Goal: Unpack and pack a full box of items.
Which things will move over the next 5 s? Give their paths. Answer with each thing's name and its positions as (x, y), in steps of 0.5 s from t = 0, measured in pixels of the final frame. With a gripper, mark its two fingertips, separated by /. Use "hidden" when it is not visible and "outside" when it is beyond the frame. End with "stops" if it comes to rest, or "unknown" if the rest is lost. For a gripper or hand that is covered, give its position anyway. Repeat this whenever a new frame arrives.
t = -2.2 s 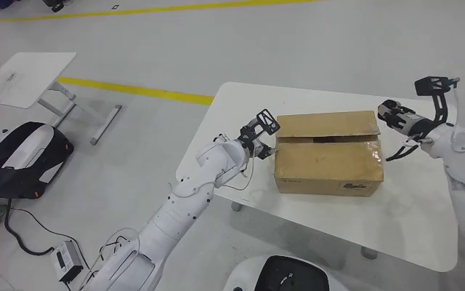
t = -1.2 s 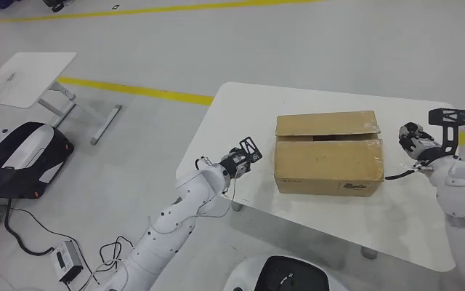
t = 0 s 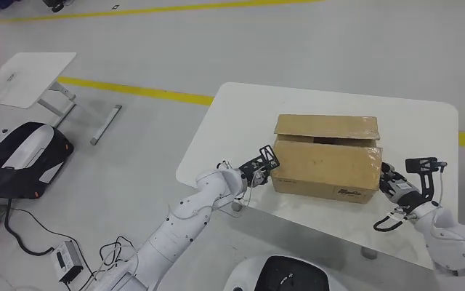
brown cardboard box: (327, 157) (340, 167) (351, 175) stops
robot's left gripper: (273, 167)/(273, 167) (285, 176)/(285, 177) (278, 164)/(289, 190) (252, 150)/(275, 187) (245, 147)/(275, 182) (245, 147)/(275, 182) (245, 147)/(275, 182) (245, 148)/(274, 182) (250, 153)/(277, 185) (263, 159)/(289, 189) (284, 168)/(287, 172)
robot's right gripper: (371, 166)/(371, 166) (388, 172)/(388, 172) (410, 169)/(436, 168) (410, 137)/(444, 129) (355, 139)/(355, 139) (349, 142)/(349, 142) (350, 125)/(350, 125) (340, 150)/(341, 150) (340, 149)/(340, 149) (341, 153)/(341, 153) (341, 153)/(341, 153)

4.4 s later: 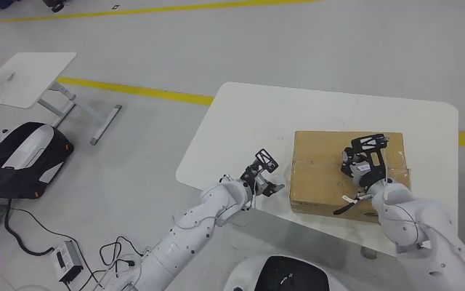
brown cardboard box: (351, 175) (350, 175) (346, 173) (338, 170) (333, 167) (327, 166) (325, 165) (323, 163) (323, 165) stops
clear tape strip: (288, 173) (287, 171) (284, 167) (279, 158) (275, 153) (272, 153) (270, 152) (267, 149) (267, 151) stops
robot's left gripper: (259, 158)/(285, 189) (279, 165)/(290, 177) (279, 162)/(280, 162) (270, 153)/(270, 153) (261, 148)/(261, 148) (265, 156)/(265, 156) (258, 153)/(258, 153) (246, 150)/(246, 150) (239, 149)/(259, 161) (242, 152)/(272, 171) (259, 156)/(262, 158)
robot's right gripper: (341, 152)/(341, 152) (341, 153)/(341, 153) (340, 152)/(340, 152) (336, 153)/(336, 153) (334, 152)/(334, 151) (331, 141)/(331, 141) (317, 150)/(317, 150) stops

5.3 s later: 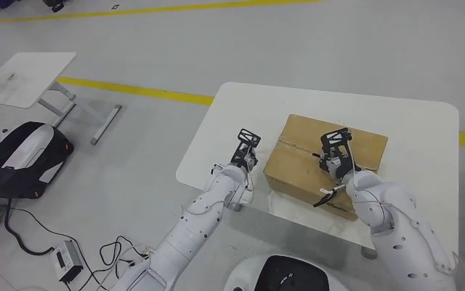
brown cardboard box: (325, 167) (325, 167) (334, 167) (347, 168) (349, 168) (349, 168) (349, 168) (341, 167) (331, 166) (330, 164) (334, 161)
clear tape strip: (268, 151) (269, 152) (277, 157) (287, 163) (288, 164) (288, 164) (286, 166) (280, 163) (275, 158) (272, 153) (273, 153)
robot's left gripper: (252, 148)/(253, 148) (247, 150)/(254, 154) (262, 162)/(274, 174) (284, 178)/(291, 188) (253, 162)/(280, 190) (256, 162)/(283, 187) (273, 174)/(279, 178) (272, 171)/(272, 171) (265, 165)/(265, 165) (256, 156)/(256, 157) (258, 159)/(258, 159)
robot's right gripper: (319, 151)/(320, 151) (323, 147)/(323, 147) (339, 130)/(339, 130) (336, 134)/(337, 134) (321, 149)/(321, 149) (322, 150)/(323, 150) (323, 149)/(323, 149) (324, 149)/(324, 149) (323, 155)/(323, 155) (324, 154)/(325, 154) (331, 151)/(331, 150)

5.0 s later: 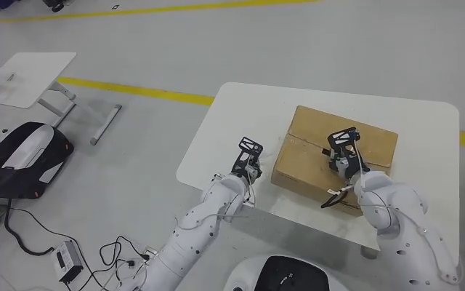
brown cardboard box: (334, 161) (333, 160) (329, 159) (323, 160) (315, 163) (314, 162) (320, 155) (325, 147) (325, 142) (311, 145) (317, 148)
clear tape strip: (273, 153) (272, 152) (269, 151) (265, 151) (261, 153) (260, 151) (263, 147) (265, 144) (265, 147) hidden hidden
robot's left gripper: (258, 159)/(258, 159) (250, 154)/(250, 154) (246, 152)/(247, 152) (249, 153)/(249, 153) (253, 155)/(253, 156) (251, 156)/(251, 156) (247, 154)/(248, 154) (250, 155)/(250, 155) (252, 158)/(252, 158) (253, 158)/(253, 158) (271, 165)/(272, 165)
robot's right gripper: (331, 151)/(331, 150) (333, 153)/(333, 152) (333, 154)/(334, 154) (333, 148)/(333, 147) (308, 158)/(343, 143) (294, 188)/(331, 160) (307, 184)/(333, 164) (323, 176)/(349, 159) (344, 165)/(361, 156) (352, 156)/(353, 156) (330, 157)/(374, 141)

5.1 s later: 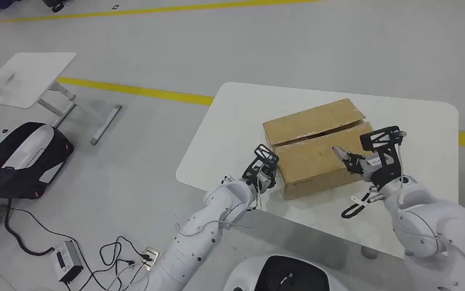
brown cardboard box: (320, 148) (320, 148) (320, 148) (320, 147) (319, 147) (319, 147) (318, 147) (316, 149) (309, 153) stops
clear tape strip: hidden (266, 158) (264, 154) (261, 150) (258, 149) (257, 148) (257, 147) (255, 149) (254, 153) (255, 158) (255, 159)
robot's left gripper: (275, 168)/(276, 168) (270, 170)/(270, 170) (254, 161)/(254, 161) (254, 160)/(254, 160) (250, 158)/(250, 158) (249, 158)/(249, 158) (250, 157)/(251, 157) (247, 154)/(247, 154) (241, 165)/(259, 158) (231, 172)/(259, 171) (239, 169)/(268, 174)
robot's right gripper: (329, 151)/(375, 137) (327, 149)/(331, 148) (332, 148)/(332, 148) (333, 149)/(334, 149) (333, 148)/(333, 148) (333, 146)/(334, 146) (333, 146)/(333, 146) (332, 148)/(332, 148) stops

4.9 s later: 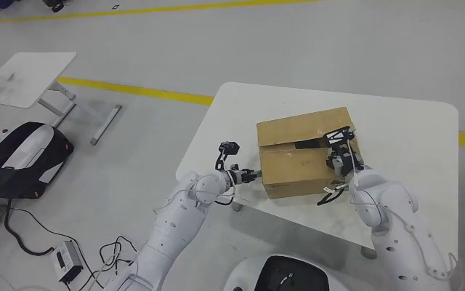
clear tape strip: (256, 159) (254, 158) (251, 155) (248, 154) (247, 153) (246, 151) (246, 151) (248, 145) stops
robot's left gripper: (237, 170)/(266, 173) (247, 163)/(266, 166) (240, 156)/(240, 156) (235, 156)/(235, 156) (233, 154)/(234, 153) (231, 149)/(231, 149) (232, 145)/(232, 145) (218, 138)/(248, 139) (225, 134)/(261, 137) (235, 164)/(256, 153) (240, 167)/(259, 153)
robot's right gripper: (329, 148)/(329, 148) (329, 149)/(329, 149) (328, 152)/(328, 152) (329, 152)/(329, 152) (330, 152)/(330, 152) (331, 152)/(331, 152) (333, 151)/(334, 151) (331, 149)/(332, 149) (335, 141)/(336, 141) (334, 135)/(368, 125) (347, 132)/(371, 126)

